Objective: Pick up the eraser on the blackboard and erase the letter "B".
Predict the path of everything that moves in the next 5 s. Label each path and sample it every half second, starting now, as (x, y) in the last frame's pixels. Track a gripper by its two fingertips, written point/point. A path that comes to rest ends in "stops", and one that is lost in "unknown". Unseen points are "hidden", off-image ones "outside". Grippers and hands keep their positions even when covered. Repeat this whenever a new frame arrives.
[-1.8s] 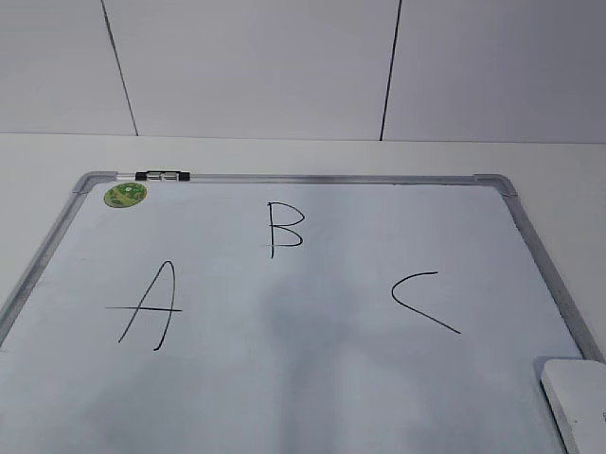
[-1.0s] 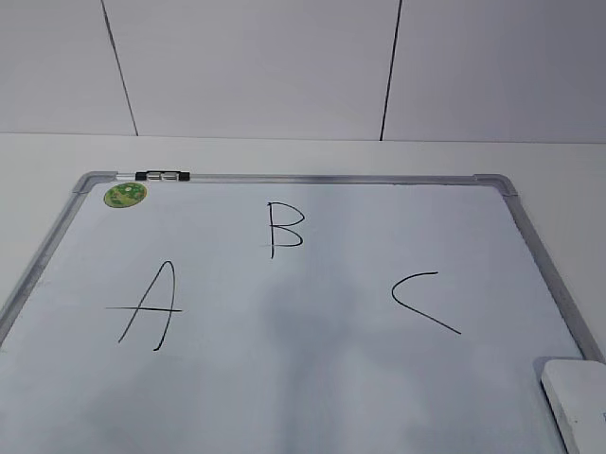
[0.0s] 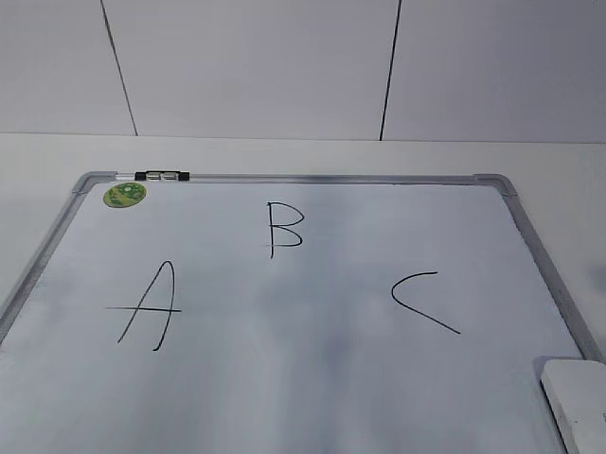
left gripper: outside outside (0, 259)/(0, 262) (4, 267)/(0, 268) (10, 274)/(0, 275) (17, 278)/(0, 279) (22, 289)/(0, 289) (23, 295)/(3, 294) stops

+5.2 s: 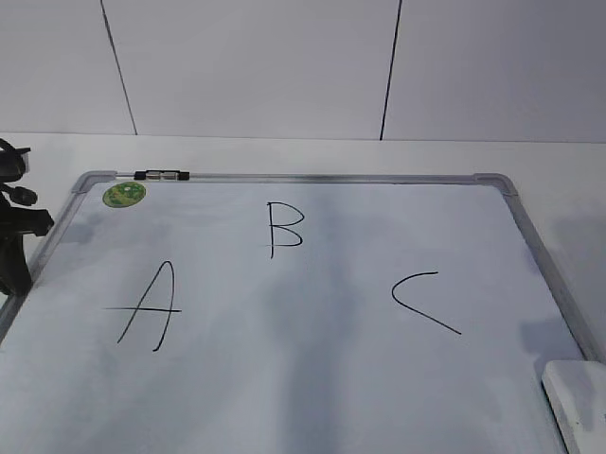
white board eraser: (598, 423) (598, 423) (598, 423) (598, 423) (598, 423) (598, 423) (599, 421) (599, 420) (604, 416) (591, 315) (482, 230)
right gripper: outside (590, 428)/(604, 428) (577, 435)/(604, 435) (563, 442)/(604, 441) (563, 446)/(604, 444) (566, 448)/(604, 444) (567, 446)/(604, 443) (567, 445)/(604, 441) (582, 440)/(604, 437) (561, 324)/(604, 318) (446, 228)/(514, 221)

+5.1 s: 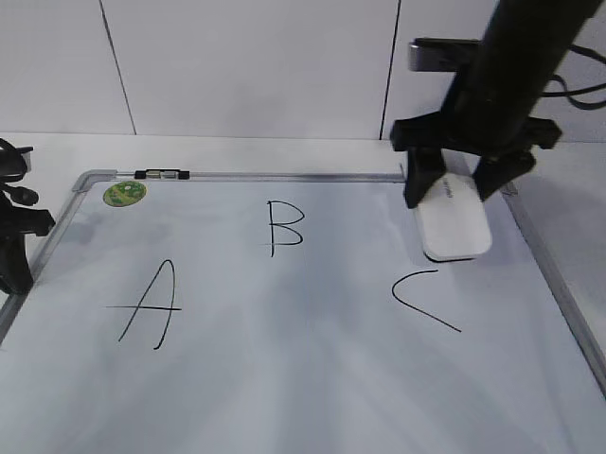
white board eraser: (447, 211) (347, 222) (319, 230) (287, 240) (252, 249) (294, 219) (303, 214) (252, 236) (277, 220) (289, 214) (232, 247)
right gripper: (410, 207)/(483, 200) (314, 221)/(374, 212) (287, 233)/(344, 219) (255, 246)/(311, 227) (219, 255)/(275, 234) (263, 221)/(318, 209) (274, 216)/(329, 206) (220, 239)/(275, 222) (246, 223)/(301, 209) (259, 217)/(313, 203) (197, 251)/(254, 231)

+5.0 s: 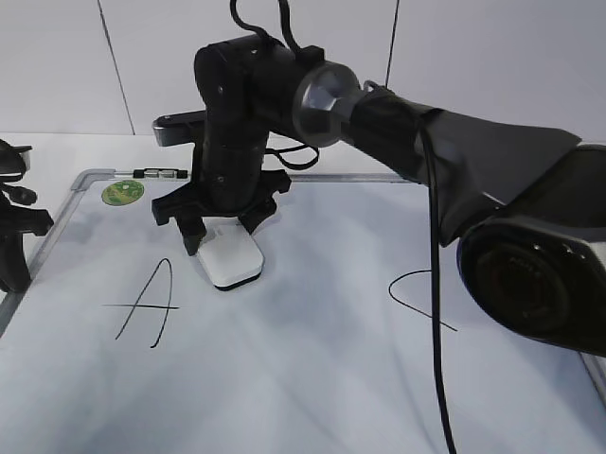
white board eraser: (226, 250) (300, 207) (293, 155) (391, 168) (478, 203) (532, 240) (532, 259) (522, 268) stops
left gripper: (20, 292)/(5, 291) (20, 292)/(5, 291) (16, 292)/(2, 291) (15, 292)/(1, 291) (16, 292)/(1, 291) (17, 292)/(2, 291) (18, 292)/(2, 291) (19, 290)/(3, 289) (23, 283)/(3, 283) (26, 276)/(3, 277) (28, 257)/(2, 259)
right gripper: (191, 254)/(248, 234) (270, 210)/(324, 200) (262, 154)/(321, 147) (354, 167)/(420, 153) (440, 203)/(508, 193) (496, 240)/(565, 235) (497, 259)/(566, 256) (489, 264)/(558, 263) (491, 253)/(557, 254) (493, 242)/(557, 244) (498, 222)/(561, 227)

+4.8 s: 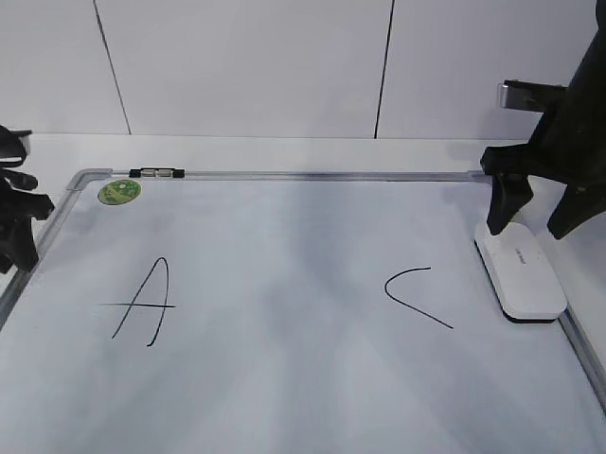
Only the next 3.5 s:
left gripper: (28, 271)/(3, 273) (27, 227)/(0, 230) (16, 203)/(0, 205) outside outside outside outside outside
right gripper: (494, 235)/(557, 238) (505, 197)/(571, 204) (530, 185)/(602, 194) outside outside outside outside outside

